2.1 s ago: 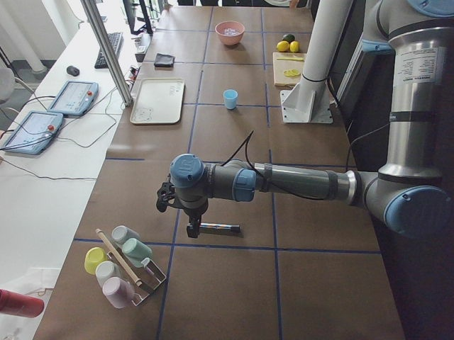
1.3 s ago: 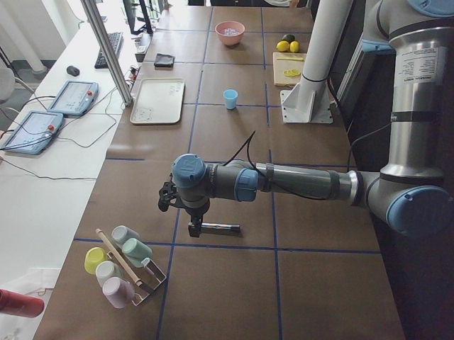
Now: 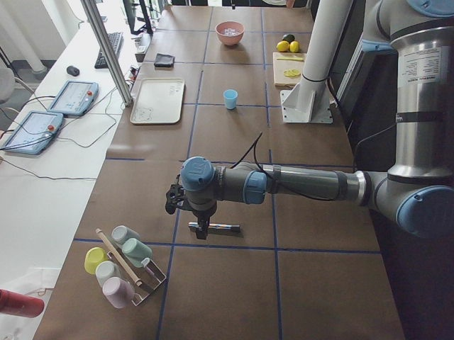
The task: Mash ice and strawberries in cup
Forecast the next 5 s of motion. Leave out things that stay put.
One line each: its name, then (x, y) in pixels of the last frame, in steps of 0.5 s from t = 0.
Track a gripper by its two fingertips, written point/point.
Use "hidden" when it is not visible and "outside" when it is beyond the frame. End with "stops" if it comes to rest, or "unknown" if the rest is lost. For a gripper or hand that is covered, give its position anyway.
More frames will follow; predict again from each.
clear ice cube: (233, 33) (233, 33) (233, 33) (233, 33) (233, 33) (233, 33) (233, 33) (233, 33) (233, 33) (232, 38) (231, 44)
robot's right gripper: (235, 11)/(234, 6) (233, 21)/(234, 16) (235, 28)/(236, 23) (236, 32)/(237, 26) (237, 33)/(237, 28) (235, 34)/(236, 28) (235, 35)/(235, 29) (235, 35)/(235, 30) (235, 34)/(235, 33) (234, 31)/(234, 29) (230, 34)/(230, 33)

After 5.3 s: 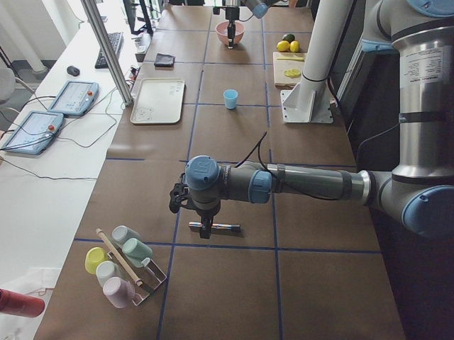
clear ice cube: (231, 47) (231, 68) (231, 87) hidden hidden hidden hidden hidden hidden hidden hidden
robot's right gripper: (230, 47)/(231, 47) (233, 81)/(234, 80) (232, 90)/(233, 88) (232, 93)/(235, 90) (229, 82)/(233, 76) (228, 55)/(229, 48) (230, 38)/(231, 31) (233, 33)/(235, 26) (235, 32)/(236, 24) (232, 35)/(234, 27) (231, 36)/(233, 29)

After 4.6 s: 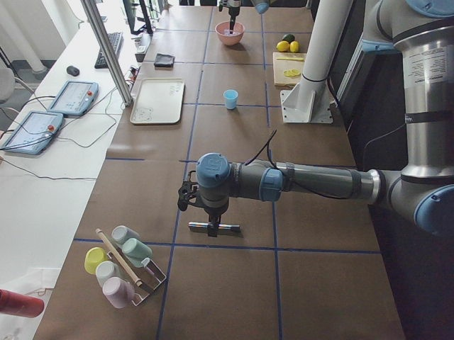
clear ice cube: (230, 33) (230, 33) (230, 33) (229, 32) (229, 32) (230, 45) (231, 58) (231, 67) hidden hidden hidden
robot's right gripper: (232, 35)/(234, 28) (231, 36)/(232, 29) (231, 36)/(232, 30) (231, 34)/(231, 32) (231, 32)/(231, 30) (230, 31)/(231, 30) (231, 48)/(233, 48) (230, 77)/(232, 76) (231, 90)/(233, 89) (231, 92)/(235, 88) (224, 77)/(230, 72)

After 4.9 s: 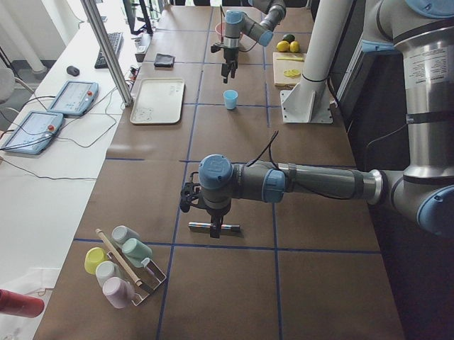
robot's right gripper: (226, 83)/(232, 78) (225, 56)/(228, 51) (228, 34)/(228, 28) (229, 28)/(225, 21) (231, 29)/(225, 23) (231, 31)/(225, 25) (231, 34)/(225, 28) (231, 36)/(226, 30) (231, 36)/(227, 32) (229, 35)/(227, 33) (228, 31)/(227, 29)

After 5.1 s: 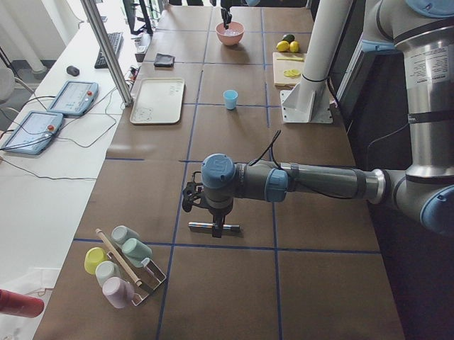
clear ice cube: (226, 28) (229, 47) (231, 66) (233, 81) hidden hidden hidden hidden hidden hidden hidden
robot's left gripper: (219, 233)/(223, 208) (219, 232)/(223, 208) (220, 233)/(224, 208) (220, 233)/(224, 208) (220, 233)/(224, 208) (220, 233)/(224, 208) (220, 231)/(225, 207) (218, 212)/(223, 190) (219, 187)/(221, 168) (224, 181)/(225, 164) (225, 184)/(226, 167)
robot's right gripper: (228, 31)/(226, 29) (226, 39)/(226, 38) (232, 66)/(233, 65) (232, 85)/(234, 84) (231, 90)/(232, 88) (230, 92)/(231, 90) (228, 85)/(233, 79) (223, 58)/(227, 54) (224, 41)/(226, 37) stops

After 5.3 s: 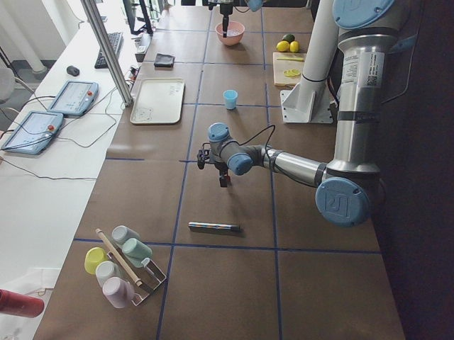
robot's left gripper: (226, 187)/(227, 170) (227, 187)/(228, 171) (227, 185)/(228, 172) (222, 165)/(223, 159) (215, 117)/(214, 112) (225, 96)/(224, 91) (228, 93)/(227, 88) (229, 94)/(227, 84) (220, 104)/(218, 88) (206, 153)/(211, 137) (200, 202)/(206, 184)
robot's right gripper: (225, 39)/(226, 34) (225, 39)/(226, 34) (225, 39)/(226, 34) (225, 39)/(226, 34) (226, 39)/(227, 34) (226, 39)/(227, 34) (226, 39)/(227, 34) (226, 38)/(227, 33) (225, 34)/(225, 29) (226, 25)/(225, 19) (227, 23)/(225, 17)

